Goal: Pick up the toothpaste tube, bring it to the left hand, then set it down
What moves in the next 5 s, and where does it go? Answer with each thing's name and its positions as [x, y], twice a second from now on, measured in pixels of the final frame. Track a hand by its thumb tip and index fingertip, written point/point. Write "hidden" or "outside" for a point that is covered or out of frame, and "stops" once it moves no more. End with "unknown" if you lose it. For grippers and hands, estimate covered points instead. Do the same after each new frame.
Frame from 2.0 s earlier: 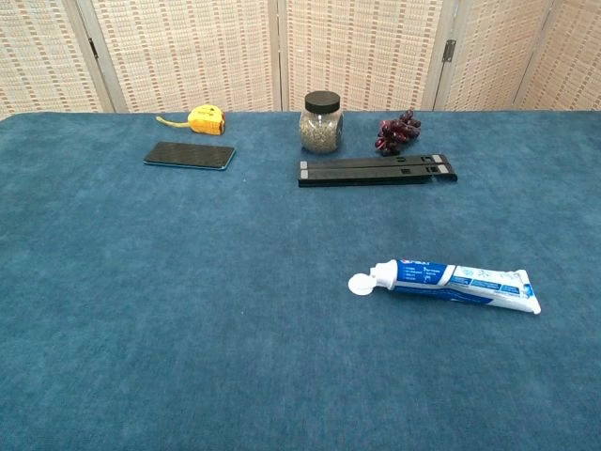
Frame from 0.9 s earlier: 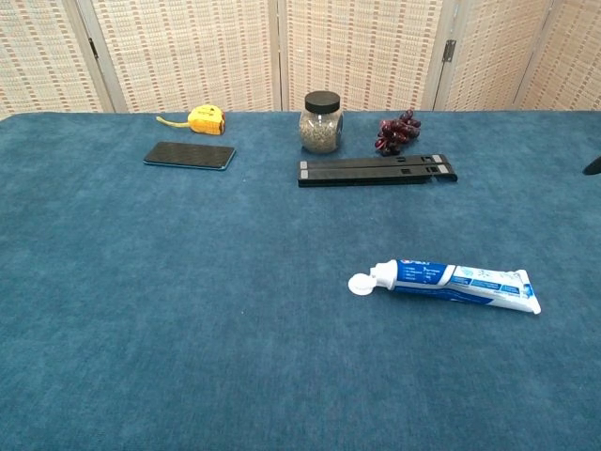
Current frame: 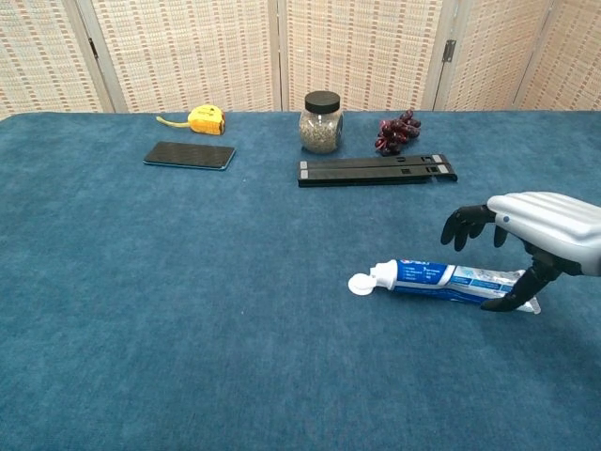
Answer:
blue and white toothpaste tube: [452, 284] [452, 284] [452, 284] [452, 284] [445, 277] [420, 250] [365, 199] [300, 173] [246, 132] [214, 108] [220, 102]
left robot hand: outside outside outside outside outside outside outside [0, 0]/[66, 0] [18, 0]/[110, 0] [47, 0]/[148, 0] [82, 0]/[179, 0]
right robot hand: [481, 306]/[443, 242] [454, 309]/[425, 258] [444, 303]/[422, 262] [444, 297]/[424, 264] [438, 286]/[421, 257] [415, 260]/[403, 229] [369, 212]/[359, 176] [307, 187]/[302, 147] [249, 146]/[250, 107] [214, 125]/[219, 87] [219, 118]/[224, 80]

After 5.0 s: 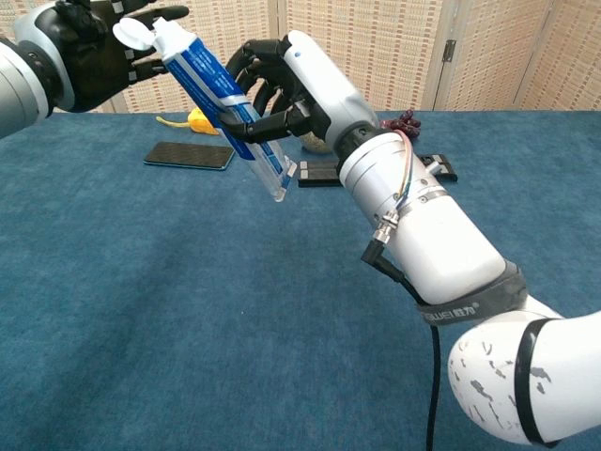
blue and white toothpaste tube: [221, 101] [214, 116] [208, 138] [214, 148] [220, 159] [219, 168] [211, 168] [214, 170] [235, 178] [303, 213] [339, 244]
left robot hand: [85, 0]/[181, 0] [99, 0]/[198, 0] [103, 0]/[201, 0] [100, 0]/[202, 0] [102, 0]/[204, 0] [137, 0]/[231, 2] [185, 5]/[266, 19] [214, 31]/[279, 48] [208, 40]/[270, 54] [136, 0]/[206, 20] [77, 17]/[135, 23]
right robot hand: [219, 117]/[224, 80] [215, 134]/[218, 95] [208, 154]/[209, 116] [214, 162]/[214, 125] [221, 170]/[222, 134] [218, 176]/[220, 142] [210, 175]/[213, 140] [211, 174]/[214, 142] [225, 175]/[224, 150] [294, 214]/[288, 193] [365, 228]/[349, 201]

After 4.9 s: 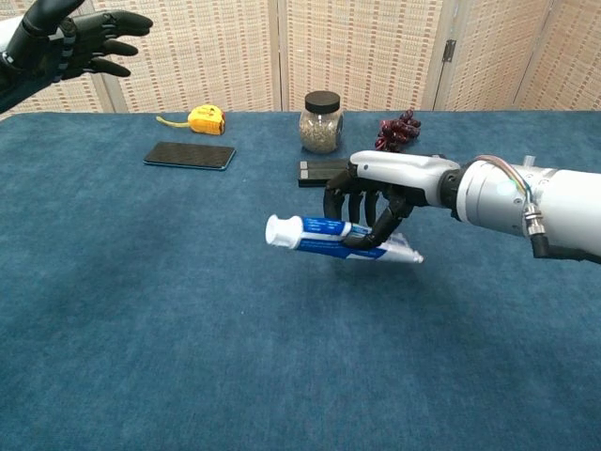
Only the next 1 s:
blue and white toothpaste tube: [340, 241] [335, 257] [332, 264]
left robot hand: [85, 0]/[153, 23] [46, 85]/[61, 23] outside
right robot hand: [342, 241]/[331, 223] [458, 175]/[422, 112] outside

